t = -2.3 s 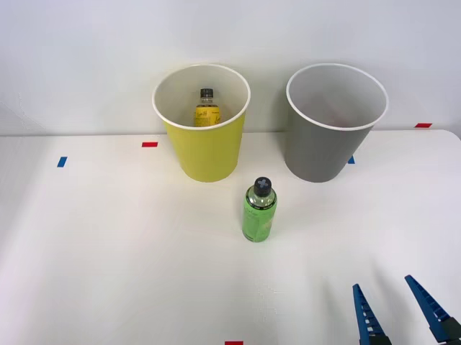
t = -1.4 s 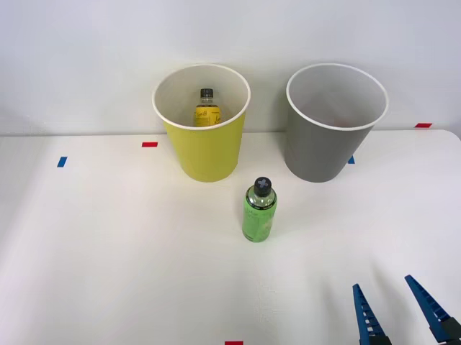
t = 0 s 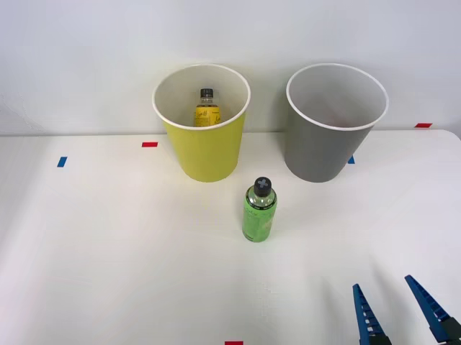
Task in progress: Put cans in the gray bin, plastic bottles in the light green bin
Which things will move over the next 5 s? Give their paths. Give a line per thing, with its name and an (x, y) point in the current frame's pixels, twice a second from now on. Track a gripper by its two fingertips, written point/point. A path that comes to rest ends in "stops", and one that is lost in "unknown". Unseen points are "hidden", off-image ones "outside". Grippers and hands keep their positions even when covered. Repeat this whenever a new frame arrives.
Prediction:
robot's right gripper: (359, 288)/(407, 280) (359, 288)/(407, 280) (359, 288)/(407, 280) (359, 288)/(407, 280) (359, 288)/(407, 280) (353, 296)/(399, 288) (327, 286)/(371, 264) (298, 267)/(344, 243) (268, 243)/(313, 223) (252, 223)/(293, 202) (241, 210)/(281, 190)

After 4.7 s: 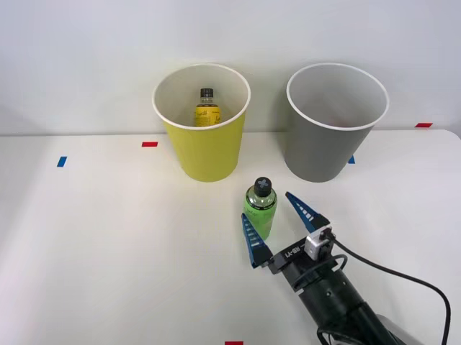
green-label plastic bottle: (259, 211) (259, 211) (264, 209) (269, 209) (275, 192) (281, 146) (254, 91) (226, 58) (206, 51) (187, 44) (196, 120)
yellow-label plastic bottle: (207, 121) (207, 121) (207, 121) (207, 121) (207, 121) (207, 121) (207, 121) (207, 121) (207, 121) (207, 121) (220, 119)
robot's right gripper: (245, 215)/(286, 196) (239, 207)/(279, 187) (249, 199)/(270, 188) (258, 196)/(265, 192) (264, 176)/(271, 173) (271, 128)/(278, 125) (234, 63)/(242, 61) (206, 20)/(214, 19) (181, 25)/(188, 23) (170, 27)/(182, 24) (153, 32)/(201, 20)

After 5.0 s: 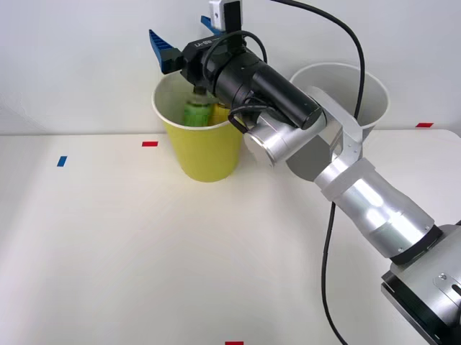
robot's right gripper: (153, 32)/(201, 20) (167, 34)/(216, 21) (244, 70)/(290, 55) (325, 135)/(367, 122) (367, 194)/(406, 192) (363, 210)/(400, 218) (349, 217)/(394, 220) (339, 236)/(385, 232) (316, 265)/(359, 246) (321, 287)/(365, 265) (325, 299)/(369, 278)

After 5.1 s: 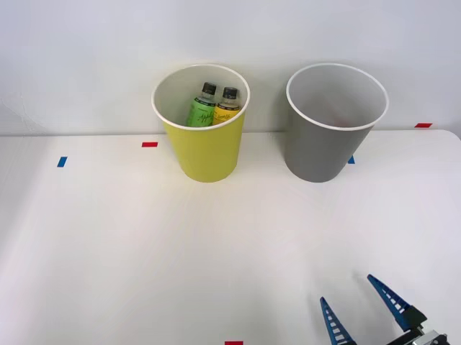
robot's right gripper: (325, 300)/(369, 279) (332, 313)/(377, 294) stops

